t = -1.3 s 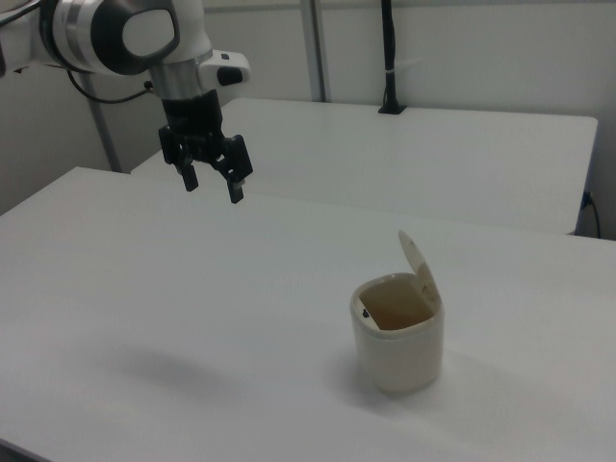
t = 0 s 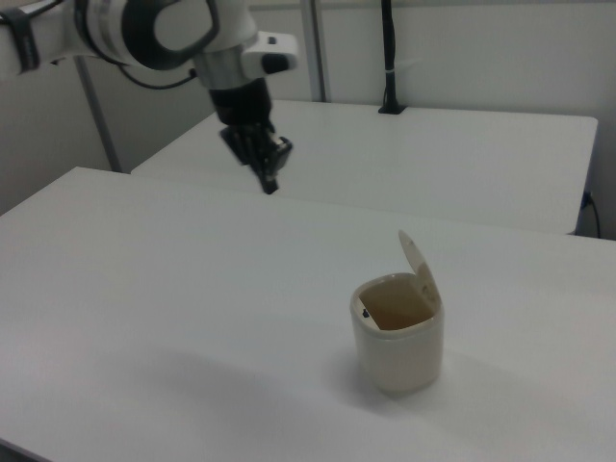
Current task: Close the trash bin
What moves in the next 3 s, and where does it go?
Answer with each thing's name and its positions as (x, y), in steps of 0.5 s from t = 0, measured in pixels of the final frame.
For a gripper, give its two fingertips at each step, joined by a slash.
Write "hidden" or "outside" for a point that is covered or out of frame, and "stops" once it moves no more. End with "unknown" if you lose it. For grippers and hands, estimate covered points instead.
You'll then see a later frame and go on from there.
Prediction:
cream trash bin lid: (420, 269) (420, 269) (414, 277) (404, 290) (397, 300) stops
black robot gripper: (268, 192)/(272, 193) (380, 213)/(385, 213) (424, 242)/(429, 242) (408, 278)/(413, 278) (396, 302)/(401, 302) (390, 298)/(396, 299) (250, 231)/(281, 240)

